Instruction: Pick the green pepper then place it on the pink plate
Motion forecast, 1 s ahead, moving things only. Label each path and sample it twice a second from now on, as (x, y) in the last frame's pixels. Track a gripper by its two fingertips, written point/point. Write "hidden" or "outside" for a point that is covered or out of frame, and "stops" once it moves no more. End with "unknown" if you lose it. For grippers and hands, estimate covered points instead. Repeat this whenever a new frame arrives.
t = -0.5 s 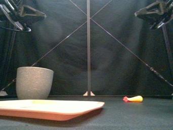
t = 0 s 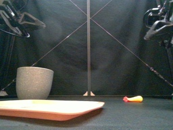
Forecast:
left gripper: (45, 26)/(45, 27) (45, 30)/(45, 31) (44, 32)/(44, 33)

